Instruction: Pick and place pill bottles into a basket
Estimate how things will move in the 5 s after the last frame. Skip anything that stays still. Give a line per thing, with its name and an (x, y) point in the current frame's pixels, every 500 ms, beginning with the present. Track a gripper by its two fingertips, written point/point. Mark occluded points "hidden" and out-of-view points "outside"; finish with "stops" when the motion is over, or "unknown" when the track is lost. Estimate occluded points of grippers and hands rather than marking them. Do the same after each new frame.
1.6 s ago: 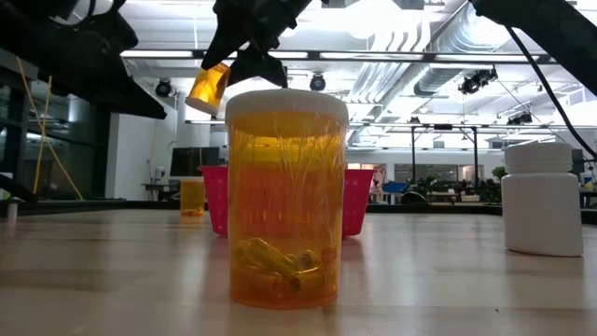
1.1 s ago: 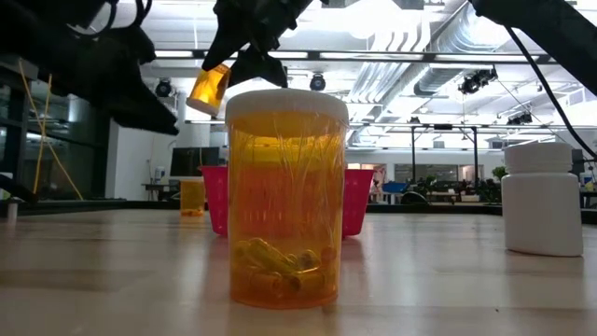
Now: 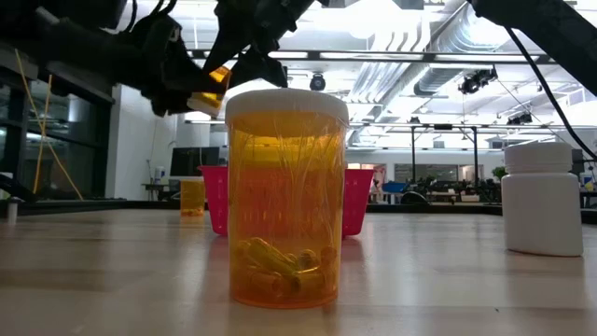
small amber pill bottle: (210, 90) (208, 89) (207, 89) (207, 89) (207, 88) (209, 86) (208, 80) (210, 80) (209, 77) (205, 72) hidden
robot's left gripper: (222, 104)/(229, 86) (224, 108)/(225, 87) (220, 115)/(220, 96) (219, 115)/(220, 96) (220, 113)/(220, 96) (221, 110)/(221, 93) (223, 106)/(223, 88) (223, 106)/(224, 89) (222, 107)/(222, 88) (217, 101)/(211, 72) (233, 107)/(226, 75)
robot's right gripper: (205, 70)/(218, 86) (205, 70)/(217, 86) (206, 70)/(218, 86) (206, 70)/(218, 86) (207, 70)/(218, 86) (209, 69)/(220, 86) (200, 58)/(215, 82) (205, 57)/(223, 85) (239, 60)/(257, 80) (269, 86)/(285, 99) (275, 92)/(291, 103)

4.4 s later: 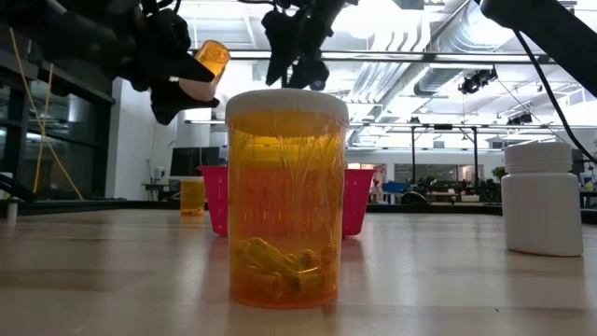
robot's left gripper: (219, 104)/(214, 76) (224, 100)/(215, 66) (258, 139)/(249, 110) (263, 131)/(257, 110) (272, 103)/(269, 86) (229, 89)/(228, 76) (208, 82)/(207, 71) (193, 73)/(192, 62) (179, 73)/(179, 61) (180, 72)/(181, 61) (176, 84)/(182, 73)
robot's right gripper: (268, 85)/(284, 98) (274, 91)/(289, 102) (290, 98)/(304, 108) (292, 92)/(305, 103) (295, 92)/(307, 103) (296, 93)/(308, 103) (297, 93)/(308, 103) (301, 91)/(311, 103) (307, 79)/(314, 95) (298, 86)/(306, 100) (301, 92)/(310, 103)

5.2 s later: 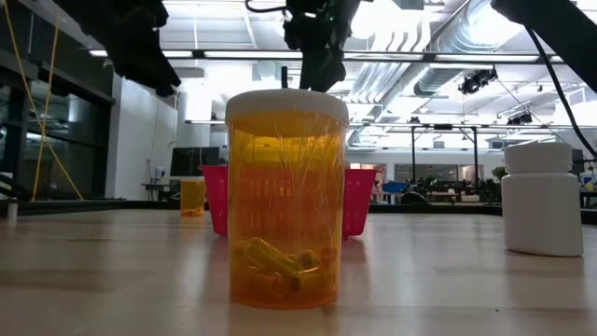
robot's left gripper: (173, 93)/(181, 84) (173, 125)/(180, 123) (177, 137)/(186, 120) (170, 158)/(184, 145) (180, 163)/(194, 151) (184, 167)/(199, 156) (189, 175)/(204, 163) (192, 175)/(208, 167) (191, 184)/(205, 179) stops

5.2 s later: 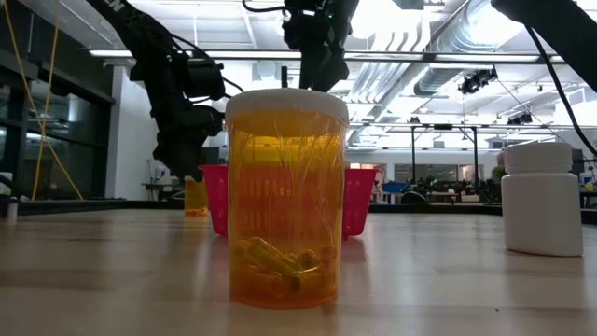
small amber pill bottle: (196, 196) (197, 195) (198, 194) (199, 190) (217, 159) (238, 120) (246, 100) (258, 89) (249, 110) hidden hidden
robot's left gripper: (192, 185)/(202, 179) (194, 185)/(202, 179) (195, 184)/(203, 179) (196, 180)/(203, 173) (207, 153)/(213, 143) (231, 113)/(235, 97) (237, 97)/(242, 76) (253, 86)/(261, 59) (239, 117)/(249, 91) (236, 141)/(247, 119) (233, 158)/(244, 140)
robot's right gripper: (302, 92)/(313, 103) (301, 91)/(313, 103) (304, 94)/(315, 104) (324, 86)/(333, 99) (351, 63)/(359, 78) (370, 87)/(380, 102) (376, 83)/(385, 97) (382, 85)/(390, 99) (380, 83)/(386, 97) (378, 78)/(382, 94) (379, 76)/(383, 93)

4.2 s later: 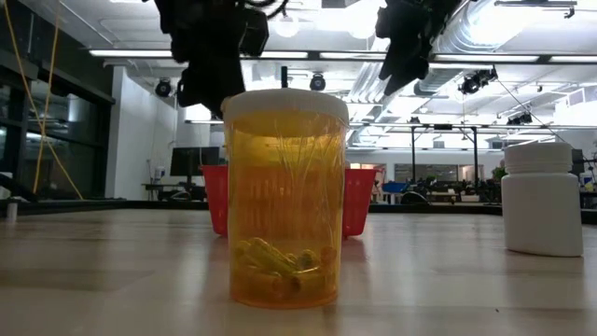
pink plastic basket: (287, 203) (283, 202) (279, 202) stops
robot's left gripper: (233, 127)/(243, 103) (233, 156)/(244, 137) (230, 166)/(240, 149) (236, 171)/(249, 153) (234, 172)/(250, 149) (242, 133)/(253, 111) (207, 115)/(211, 92) (183, 117)/(179, 96) (145, 119)/(130, 94) (123, 123)/(104, 96) (123, 123)/(104, 89)
robot's right gripper: (378, 81)/(383, 95) (378, 77)/(383, 94) (379, 76)/(382, 93) (380, 77)/(383, 93) (380, 77)/(383, 93) (383, 77)/(386, 94) (411, 76)/(407, 96) (417, 66)/(415, 91) (406, 77)/(412, 101) (425, 78)/(434, 100) (458, 74)/(461, 97)

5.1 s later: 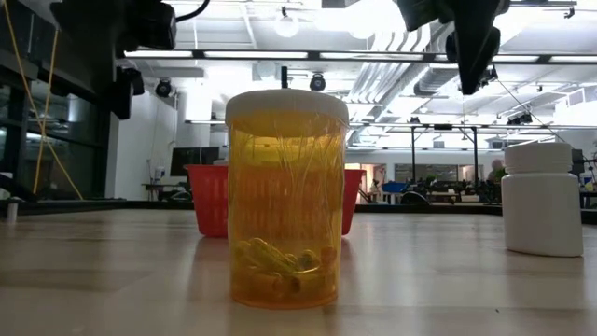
robot's left gripper: (127, 121)/(113, 85) (148, 113)/(144, 74) (149, 112)/(141, 74) (151, 112)/(139, 74) (147, 111)/(132, 71) stops
robot's right gripper: (465, 71)/(467, 95) (502, 69)/(495, 94) (545, 84)/(539, 118) (515, 76)/(527, 115) (516, 129)/(532, 153) (547, 132)/(559, 155) (536, 162)/(547, 178) (532, 172)/(543, 183) (541, 172)/(549, 182) (547, 173)/(551, 181) (536, 175)/(539, 180)

